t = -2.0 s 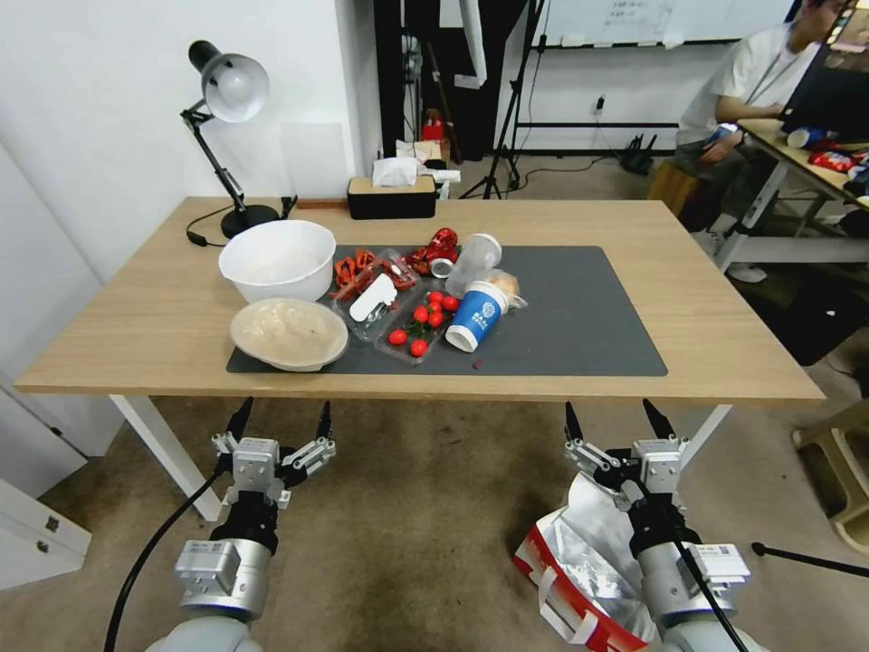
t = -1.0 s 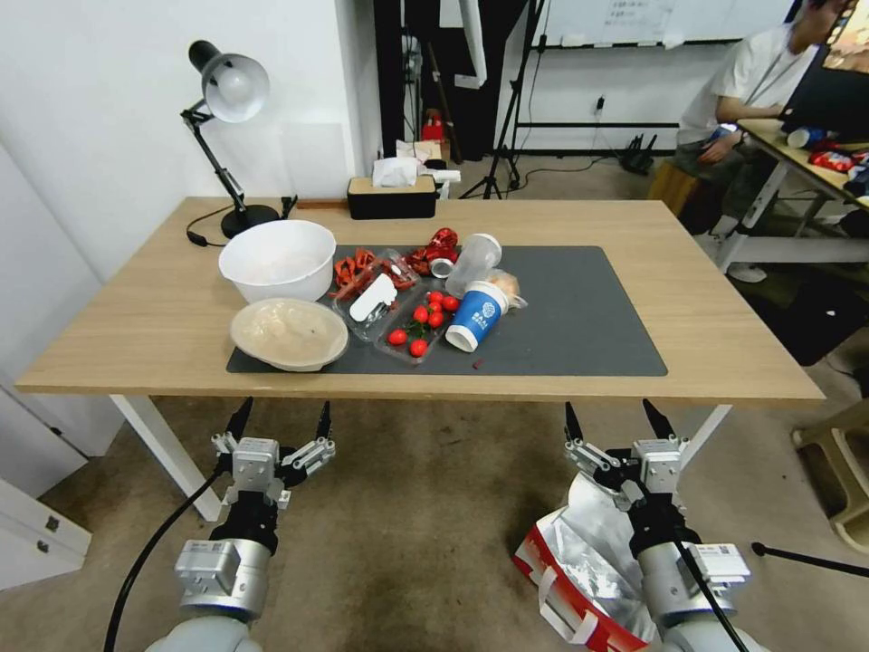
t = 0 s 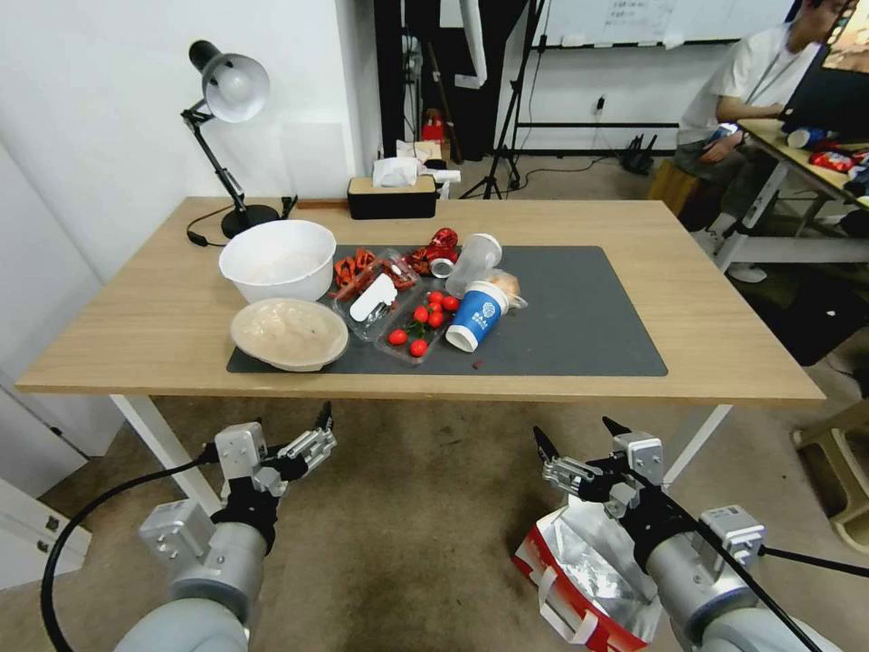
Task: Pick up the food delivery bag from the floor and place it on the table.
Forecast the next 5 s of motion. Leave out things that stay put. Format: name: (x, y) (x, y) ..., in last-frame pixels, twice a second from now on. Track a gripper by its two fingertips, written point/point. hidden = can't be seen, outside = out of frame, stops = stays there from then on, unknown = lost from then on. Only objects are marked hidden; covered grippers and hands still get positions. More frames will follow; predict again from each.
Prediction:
red and white food delivery bag: (597, 570) (597, 570) (599, 569) (600, 566) (603, 564) (606, 561) (608, 559) (611, 556) (614, 553) (618, 550) (622, 546)

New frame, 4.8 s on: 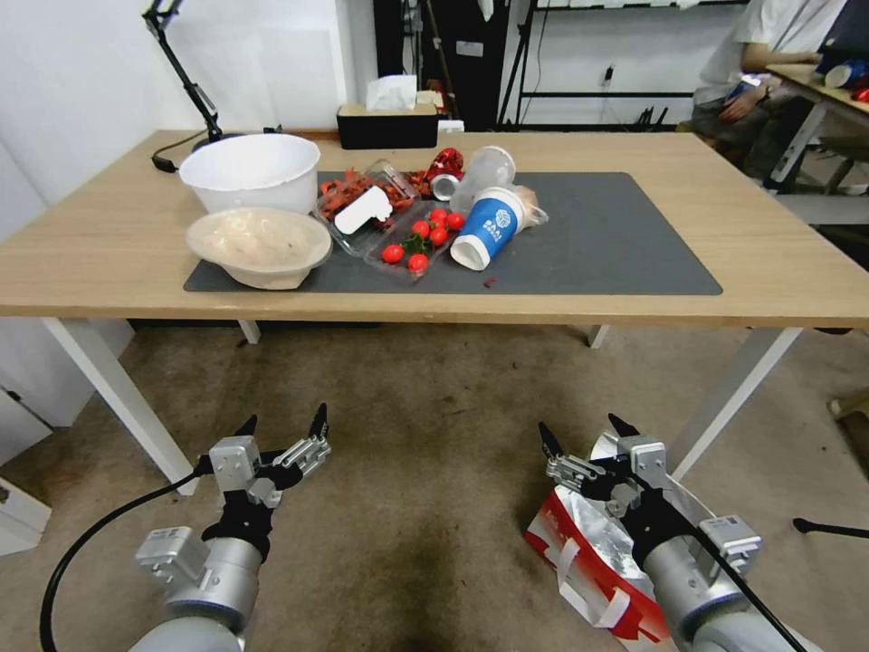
red and white food delivery bag: (621, 547) (625, 545) (630, 542) (637, 538) (644, 532) (650, 527) (657, 522) (663, 518) (668, 514) stops
robot's right gripper: (609, 417)/(542, 425) (610, 416)/(542, 425) (611, 416)/(544, 425) (611, 416)/(543, 425) (610, 415)/(543, 424) (611, 414)/(543, 423) (610, 413)/(543, 423) (608, 414)/(542, 424) (609, 416)/(543, 426) (609, 416)/(543, 426) (698, 347)/(634, 368)

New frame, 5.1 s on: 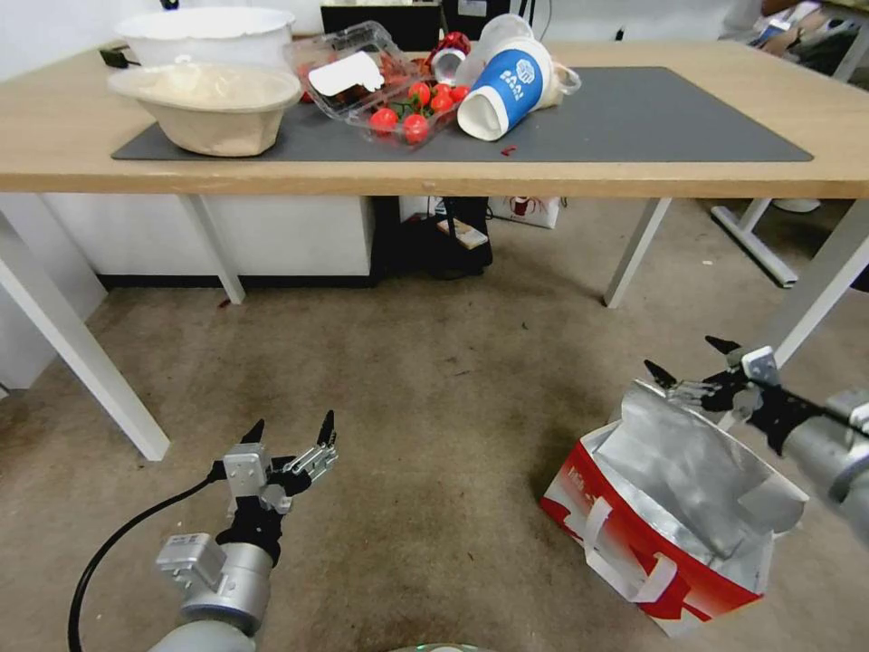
red and white food delivery bag: (671, 511) (671, 511) (671, 511) (671, 511) (671, 511) (669, 513) (660, 512) (638, 511) (619, 521) (599, 533) (583, 544)
robot's left gripper: (266, 421)/(332, 412) (272, 422)/(338, 414) (273, 421)/(339, 412) (273, 421)/(339, 411) (271, 421)/(337, 410) (270, 419)/(336, 409) (258, 418)/(325, 404) (248, 415)/(316, 399) (245, 411)/(313, 395) stops
robot's right gripper: (707, 340)/(647, 363) (728, 376)/(682, 406) (720, 411)/(680, 444) (720, 421)/(680, 453) (702, 434)/(678, 451) (692, 448)/(690, 449) (681, 436)/(681, 436) (625, 395)/(625, 396) (577, 407)/(577, 407) (569, 418)/(569, 418) (566, 422)/(566, 423)

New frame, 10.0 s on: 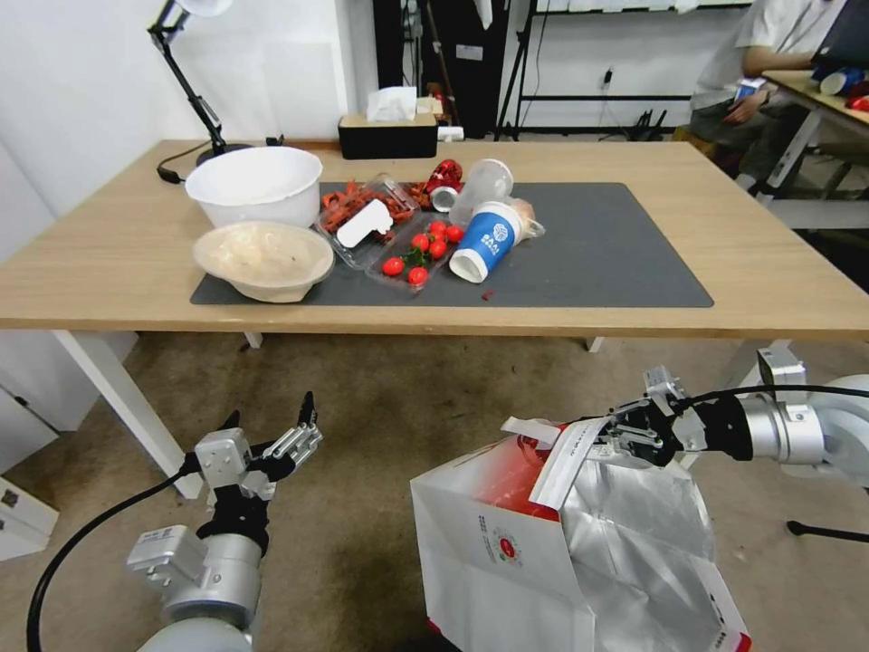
red and white food delivery bag: (573, 554) (573, 556) (570, 556) (568, 558) (566, 560) (566, 561) (567, 560) (569, 560) (568, 559) (564, 555) (550, 526)
robot's right gripper: (560, 433)/(560, 433) (560, 435)/(560, 435) (558, 435)/(558, 435) (556, 437)/(556, 437) (554, 439)/(554, 439) (554, 440)/(554, 440) (556, 438)/(556, 438) (556, 438)/(556, 439) (555, 438)/(555, 438) (554, 437)/(554, 437) (554, 412)/(554, 412)

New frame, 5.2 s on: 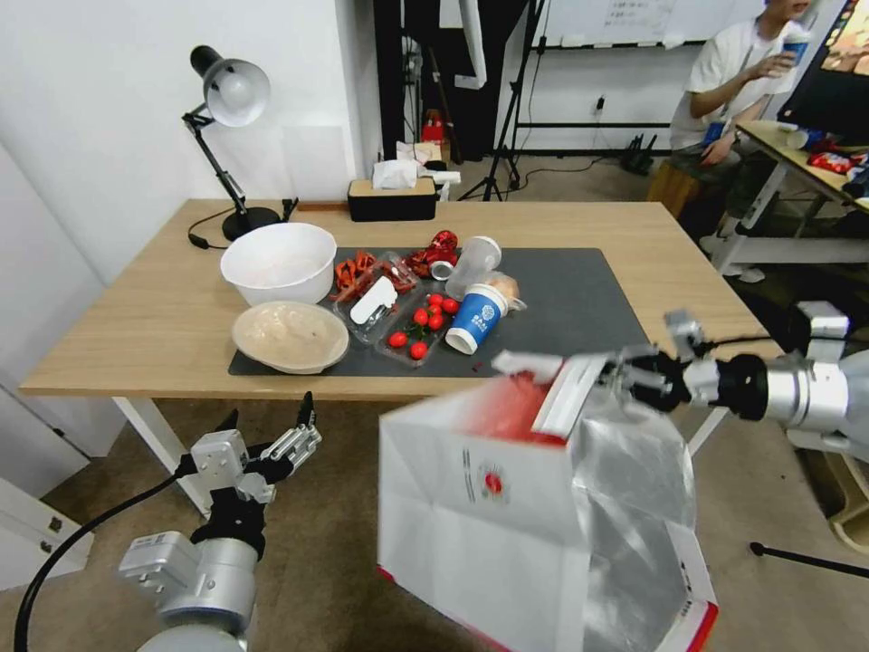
red and white food delivery bag: (543, 509) (513, 397) (548, 338) (583, 279) (613, 234) (629, 233) (636, 249) (637, 249) (636, 248) (628, 246) (616, 253)
robot's right gripper: (558, 369)/(558, 370) (581, 237)/(581, 237) (635, 145)/(635, 145) (685, 124)/(685, 124) (710, 178)/(710, 177) (720, 212)/(720, 212) (728, 228)/(728, 228) (722, 234)/(721, 233) (723, 229)/(723, 229) (722, 233)/(709, 219) (721, 236)/(687, 197)

